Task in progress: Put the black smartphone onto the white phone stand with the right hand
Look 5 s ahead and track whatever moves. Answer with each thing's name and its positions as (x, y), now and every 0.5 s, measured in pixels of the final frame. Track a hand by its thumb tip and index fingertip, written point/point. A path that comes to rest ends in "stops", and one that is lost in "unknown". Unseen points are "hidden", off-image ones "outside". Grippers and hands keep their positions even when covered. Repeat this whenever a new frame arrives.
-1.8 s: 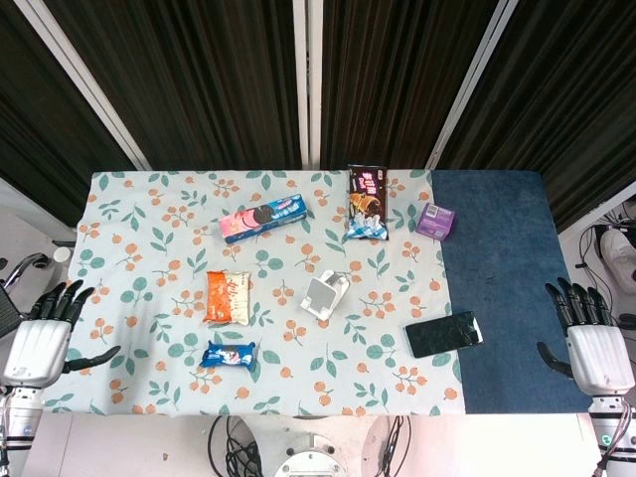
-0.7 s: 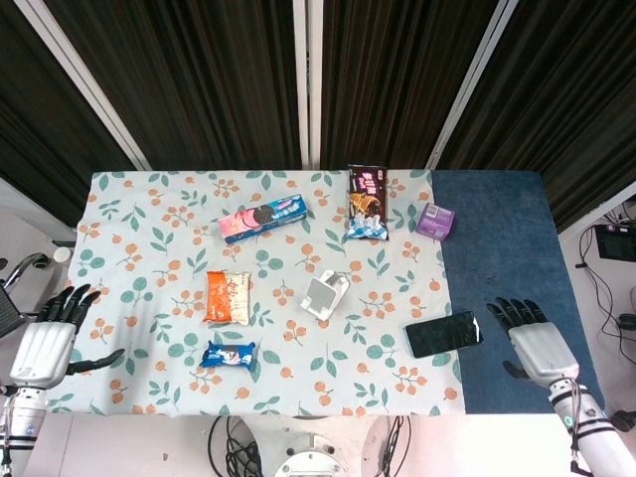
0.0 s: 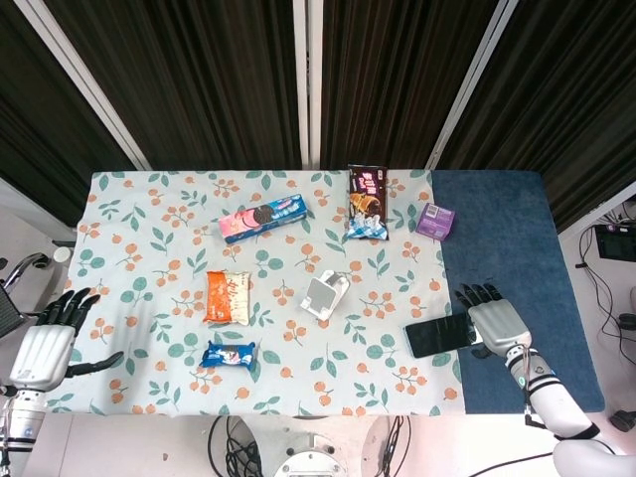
black smartphone: (443, 335) (443, 335) (443, 335) (443, 335) (443, 335) (441, 333) (439, 327) (428, 290) (401, 253) (366, 244) (348, 256)
right robot hand: (472, 352)/(455, 291) (463, 352)/(440, 294) (456, 353)/(435, 305) (455, 352)/(437, 310) (455, 351)/(438, 312) (452, 348)/(437, 311) (449, 344)/(436, 306) (443, 303)/(428, 266) (418, 265)/(390, 239) (383, 255)/(333, 246) (370, 264)/(313, 255)

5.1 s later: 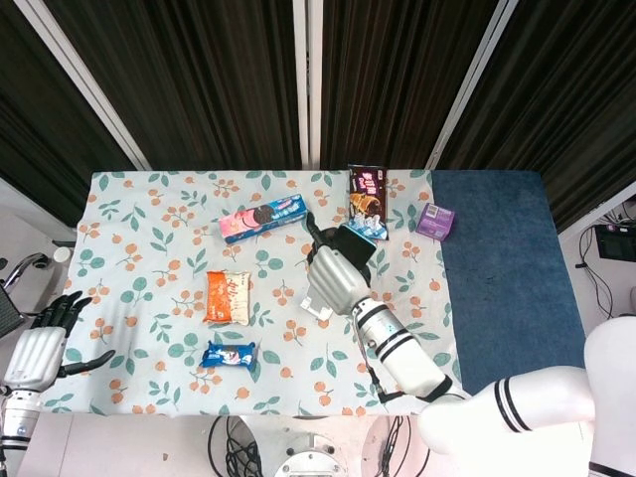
black smartphone: (345, 257) (336, 268) (334, 272) (332, 279) (332, 283) stops
left robot hand: (114, 351)/(92, 298) (113, 352)/(90, 300) (112, 352)/(89, 300) (110, 352)/(87, 301) (108, 353)/(84, 301) (105, 353)/(81, 302) (104, 353)/(78, 302) stops
right robot hand: (367, 266)/(310, 256) (356, 276)/(302, 266) (355, 280)/(301, 269) (353, 285)/(303, 272) (352, 288)/(305, 275) (348, 289)/(302, 275) (347, 290)/(301, 276) (346, 291)/(301, 276) (346, 291)/(301, 276) (348, 292)/(303, 275) (351, 292)/(292, 277)

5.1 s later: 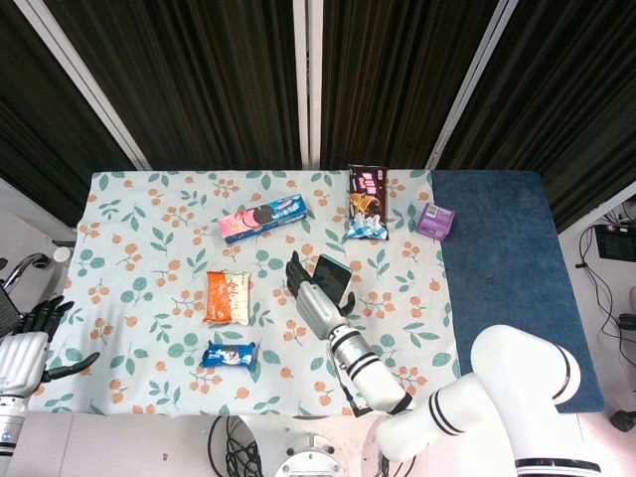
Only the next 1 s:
left robot hand: (99, 353)/(74, 302) (110, 352)/(86, 301) (116, 352)/(93, 300)
right robot hand: (352, 292)/(289, 277) (388, 282)/(350, 243) (469, 290)/(446, 232)

